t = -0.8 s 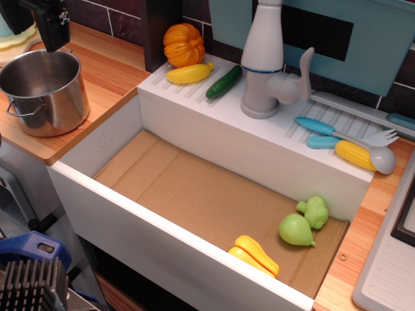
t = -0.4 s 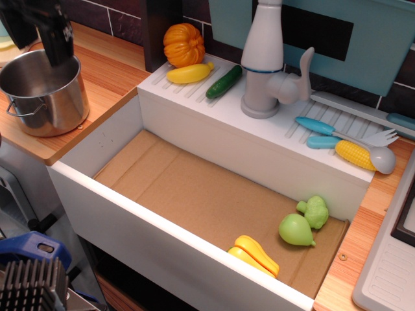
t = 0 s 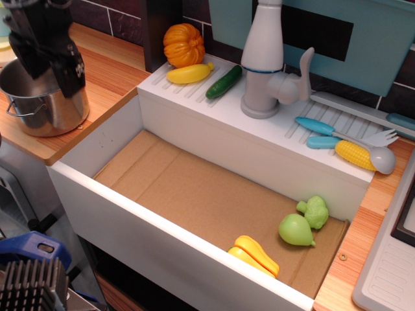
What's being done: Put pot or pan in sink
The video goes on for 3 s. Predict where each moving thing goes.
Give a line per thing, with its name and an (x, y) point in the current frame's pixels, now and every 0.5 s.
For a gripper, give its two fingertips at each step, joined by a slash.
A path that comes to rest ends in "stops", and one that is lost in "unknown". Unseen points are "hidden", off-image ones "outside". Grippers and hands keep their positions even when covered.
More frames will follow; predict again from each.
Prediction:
steel pot: (44, 92) (44, 93) (43, 94) (55, 95) (76, 96) (114, 116) (140, 139)
black robot gripper: (36, 78)/(70, 97) (48, 91)/(71, 104) (61, 104)/(73, 112) (81, 110)/(88, 115) (106, 112)/(113, 115) (146, 127)/(153, 129) (175, 147)/(182, 150)

